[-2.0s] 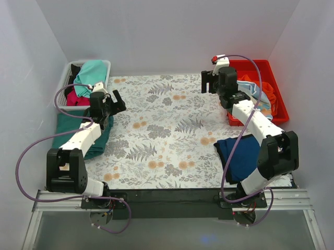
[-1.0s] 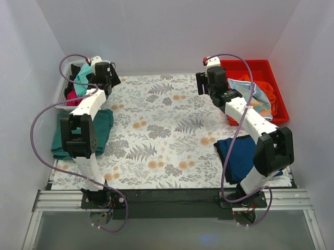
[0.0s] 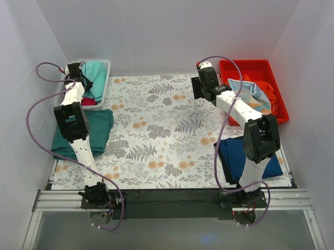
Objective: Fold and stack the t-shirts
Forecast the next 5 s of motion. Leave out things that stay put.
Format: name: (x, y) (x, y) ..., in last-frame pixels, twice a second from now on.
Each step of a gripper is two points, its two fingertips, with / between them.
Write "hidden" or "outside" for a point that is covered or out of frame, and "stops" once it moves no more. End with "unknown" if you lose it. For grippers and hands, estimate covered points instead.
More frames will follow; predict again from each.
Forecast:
turquoise t-shirt: (92, 79) (92, 73) (130, 64) (171, 91) (182, 108) (182, 108) (182, 108) (182, 108) (176, 109) (164, 111) (156, 114)
robot's left gripper: (90, 88)/(90, 87) (90, 66)/(91, 65) (132, 24)/(132, 24) (127, 47)/(141, 45) (133, 104)/(143, 100) (150, 122)/(159, 119) (152, 124)/(159, 122) (155, 118)/(160, 116) (148, 119)/(148, 119) (105, 101)/(106, 101) (108, 108)/(109, 108)
robot's right gripper: (198, 93)/(210, 90) (197, 95)/(209, 92) (198, 94)/(209, 91) (210, 92)/(223, 92) (203, 103)/(211, 101) (198, 108)/(206, 108) (200, 114)/(209, 113) (201, 113)/(210, 113) (201, 113)/(210, 113) (207, 112)/(215, 113) (191, 132)/(200, 130)

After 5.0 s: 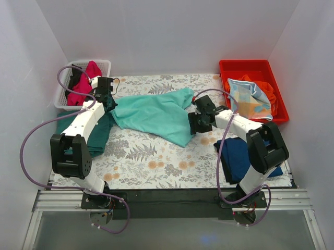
turquoise t-shirt: (156, 114) (156, 114) (156, 114) (150, 105) (153, 108) (160, 114) (167, 121) stops
robot's left gripper: (108, 108)/(109, 108) (109, 109)/(110, 109) (107, 110)/(108, 109) (100, 86)/(101, 86) (74, 66)/(75, 65) (82, 52)/(83, 52) (122, 91)/(123, 90) stops
robot's right gripper: (191, 133)/(200, 132) (185, 136)/(194, 134) (191, 132)/(191, 132) (201, 90)/(201, 90) (219, 78)/(219, 78) (217, 66)/(217, 66) (204, 90)/(204, 90) (199, 90)/(206, 91) (188, 109)/(193, 109) (191, 111)/(197, 112) (195, 113)/(195, 113)

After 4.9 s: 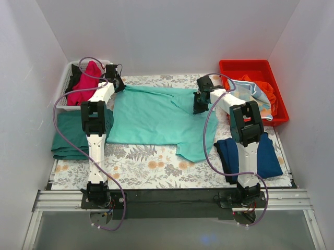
turquoise t-shirt: (166, 119) (166, 119) (161, 110) (163, 90) (172, 65) (169, 94) (164, 128) (167, 116) (167, 115) (167, 118) (167, 121)
robot's left gripper: (122, 89)/(123, 89) (121, 89)/(122, 89) (112, 74)/(113, 74) (109, 56)/(110, 56) (83, 24)/(84, 24) (72, 26)/(73, 26) (119, 91)/(120, 90) (125, 85)/(125, 84) (123, 81)/(124, 81) (119, 88)/(120, 88) (119, 96)/(119, 96)
robot's right gripper: (194, 113)/(194, 113) (199, 108)/(199, 108) (208, 85)/(208, 85) (224, 52)/(224, 52) (260, 41)/(260, 41) (280, 27)/(280, 27) (219, 68)/(219, 68) (215, 69)/(215, 69) (215, 79)/(215, 79) (217, 88)/(217, 88) (215, 106)/(215, 106)

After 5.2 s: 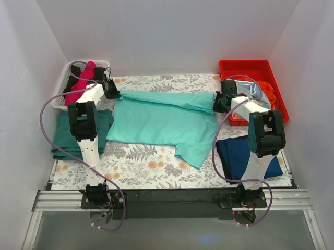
turquoise t-shirt: (167, 122) (168, 122) (169, 122) (169, 122) (169, 123) (168, 125) (169, 128) (171, 129) (171, 129) (171, 123) (169, 111)
robot's left gripper: (119, 97)/(120, 96) (113, 103)/(124, 97) (116, 96)/(124, 91) (121, 96)/(129, 91) (122, 100)/(130, 96) (122, 104)/(124, 103) (119, 108)/(120, 108) (120, 96)/(120, 96) (131, 100)/(132, 99) (127, 98)/(128, 97) (126, 87)/(128, 86)
robot's right gripper: (215, 110)/(215, 110) (216, 108)/(219, 109) (198, 102)/(201, 102) (187, 107)/(190, 107) (185, 113)/(187, 113) (185, 115)/(187, 115) (187, 115)/(189, 115) (192, 108)/(199, 108) (203, 107)/(210, 108) (201, 100)/(208, 101) (196, 87)/(204, 88)

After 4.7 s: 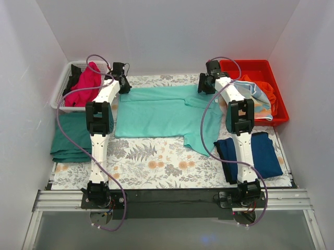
turquoise t-shirt: (171, 115) (167, 108) (166, 106) (166, 106) (166, 106) (166, 106) (166, 106) (166, 106) (166, 106) (166, 106) (170, 113)
robot's left gripper: (127, 92)/(128, 92) (125, 85)/(129, 82) (116, 88)/(129, 82) (114, 119)/(122, 115) (111, 125)/(117, 122) (112, 131)/(117, 127) (114, 127)/(115, 126) (115, 127)/(116, 127) (115, 127)/(116, 127) (115, 127)/(116, 127) (116, 133)/(117, 132)
robot's right gripper: (199, 92)/(206, 94) (196, 85)/(203, 86) (205, 68)/(214, 69) (197, 111)/(205, 110) (197, 113)/(204, 113) (197, 115)/(204, 115) (198, 116)/(204, 116) (194, 136)/(203, 135) (200, 144)/(208, 143) (202, 142)/(202, 142) (214, 149)/(214, 149)

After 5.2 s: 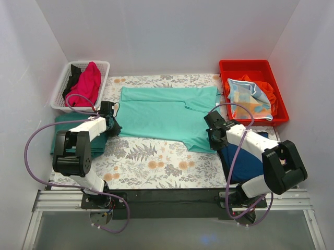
turquoise t-shirt: (172, 116) (171, 112) (169, 107) (168, 103) stops
robot's left gripper: (117, 134)/(118, 134) (116, 118)/(116, 117) (117, 109)/(118, 109) (119, 102)/(120, 101) (116, 101)/(122, 98) (112, 97)/(122, 92) (112, 102)/(123, 96) (111, 101)/(122, 96) (113, 101)/(124, 95) (116, 108)/(127, 102) (116, 108)/(127, 102)
robot's right gripper: (215, 149)/(215, 149) (213, 134)/(213, 134) (219, 119)/(219, 119) (216, 109)/(216, 109) (211, 105)/(211, 105) (204, 95)/(208, 95) (188, 111)/(192, 111) (189, 97)/(192, 97) (200, 99)/(203, 98) (206, 118)/(210, 117) (215, 115)/(219, 115)

